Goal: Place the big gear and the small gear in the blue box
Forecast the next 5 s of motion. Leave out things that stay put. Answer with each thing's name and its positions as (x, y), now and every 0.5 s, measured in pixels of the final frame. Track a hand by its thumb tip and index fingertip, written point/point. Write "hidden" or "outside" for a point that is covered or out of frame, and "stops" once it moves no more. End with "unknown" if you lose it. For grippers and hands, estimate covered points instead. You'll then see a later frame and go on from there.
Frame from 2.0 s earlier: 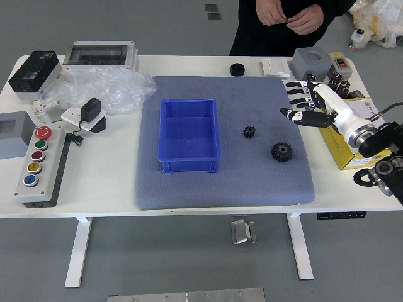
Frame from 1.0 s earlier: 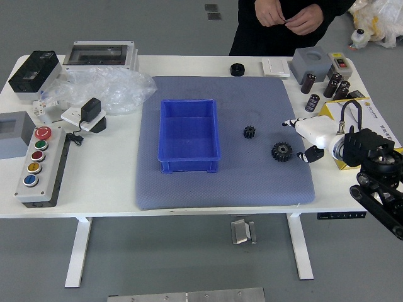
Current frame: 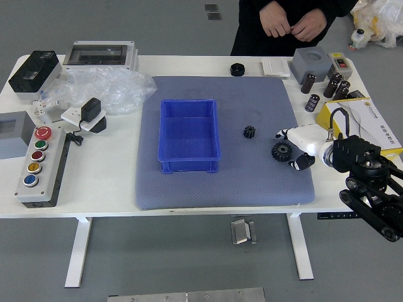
big black gear: (282, 152) (282, 154) (281, 154) (280, 146) (278, 135) (246, 109) (200, 111) (195, 126) (201, 154) stops
white five-fingered robot hand: (289, 163)/(276, 137) (289, 164)/(277, 141) (286, 164)/(275, 144) (282, 157)/(278, 135) (280, 145)/(276, 124) (248, 121)/(243, 98) (205, 123)/(197, 100) (198, 131)/(193, 111) (199, 131)/(195, 91) (235, 129)/(234, 103) (250, 134)/(246, 117)
human hand on the left: (290, 31)/(284, 35) (267, 38)/(265, 43) (224, 36)/(222, 39) (230, 33)/(229, 36) (231, 32)/(229, 35) (223, 24)/(222, 26) (220, 17)/(219, 20) (216, 16)/(213, 20) stops
human hand on the right: (292, 28)/(293, 33) (349, 47)/(348, 52) (360, 75)/(361, 80) (361, 78)/(365, 81) (337, 55)/(359, 71) (333, 53)/(357, 71) (325, 51)/(351, 67) stops

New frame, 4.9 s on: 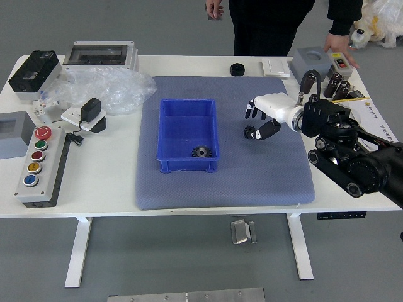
white five-fingered robot hand: (251, 134)/(246, 118) (248, 134)/(244, 117) (245, 134)/(241, 116) (243, 135)/(239, 117) (247, 137)/(241, 118) (251, 135)/(244, 118) (251, 137)/(244, 121) (252, 139)/(245, 123) (251, 140)/(244, 125) stops

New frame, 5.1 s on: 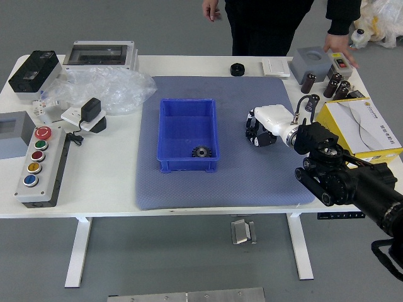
white five-fingered robot hand: (251, 139)/(247, 127) (251, 137)/(247, 126) (251, 142)/(248, 129) (250, 140)/(250, 129) (251, 140)/(251, 129) (254, 142)/(251, 129) (257, 142)/(251, 128) (258, 140)/(251, 127) (261, 130)/(256, 117) (260, 132)/(257, 120) (258, 134)/(258, 121)

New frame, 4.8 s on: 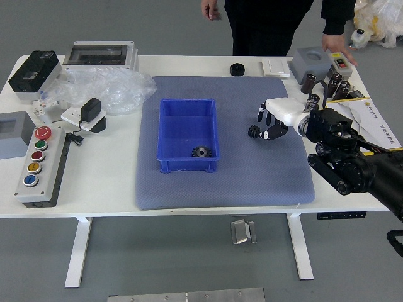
white five-fingered robot hand: (259, 134)/(259, 121) (256, 135)/(256, 120) (253, 136)/(253, 121) (249, 137)/(251, 123) (251, 137)/(249, 121) (254, 138)/(249, 123) (255, 138)/(250, 123) (257, 138)/(250, 124) (258, 138)/(250, 125) stops
human hand on the left: (211, 17)/(207, 20) (212, 17)/(208, 20) (215, 16)/(212, 19) (216, 16)/(213, 18) (216, 16)/(213, 18) (216, 16)/(213, 18) (217, 15)/(214, 18) (218, 15)/(216, 18) stops

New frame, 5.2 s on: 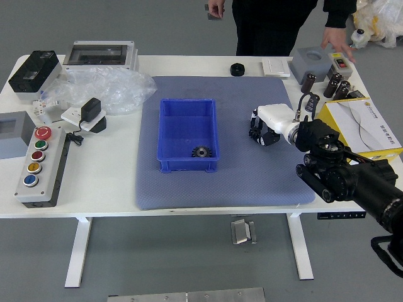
white five-fingered robot hand: (258, 138)/(252, 126) (259, 136)/(253, 123) (261, 129)/(257, 116) (264, 124)/(262, 107) (263, 128)/(268, 91) (261, 127)/(269, 87) (258, 133)/(257, 102) (260, 134)/(257, 115) (258, 137)/(255, 120) (256, 138)/(253, 123) (254, 137)/(250, 123)
human hand on the left: (220, 16)/(219, 18) (222, 17)/(220, 20) (222, 18)/(219, 21) (223, 16)/(221, 20) (221, 17)/(219, 20) (221, 18)/(217, 21) (224, 16)/(221, 19) (222, 38)/(207, 48) (234, 57)/(204, 55) stops
human hand on the right: (322, 48)/(346, 59) (329, 43)/(346, 56) (307, 38)/(318, 46) (293, 38)/(304, 47) (293, 38)/(302, 47) (302, 43)/(312, 47) (354, 53)/(358, 61) (350, 68)/(362, 77) stops

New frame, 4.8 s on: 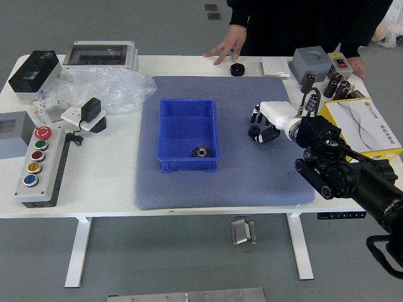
small black gear: (254, 131) (254, 131) (254, 131) (254, 131) (254, 131) (255, 131) (256, 128) (257, 114) (241, 95) (201, 96) (191, 123)
white five-fingered robot hand: (255, 138)/(252, 123) (253, 137)/(248, 123) (253, 138)/(248, 126) (253, 138)/(248, 124) (254, 137)/(247, 123) (253, 137)/(248, 122) (255, 133)/(250, 118) (257, 121)/(250, 105) (241, 104)/(233, 85) (202, 105)/(191, 86) (190, 126)/(182, 107)

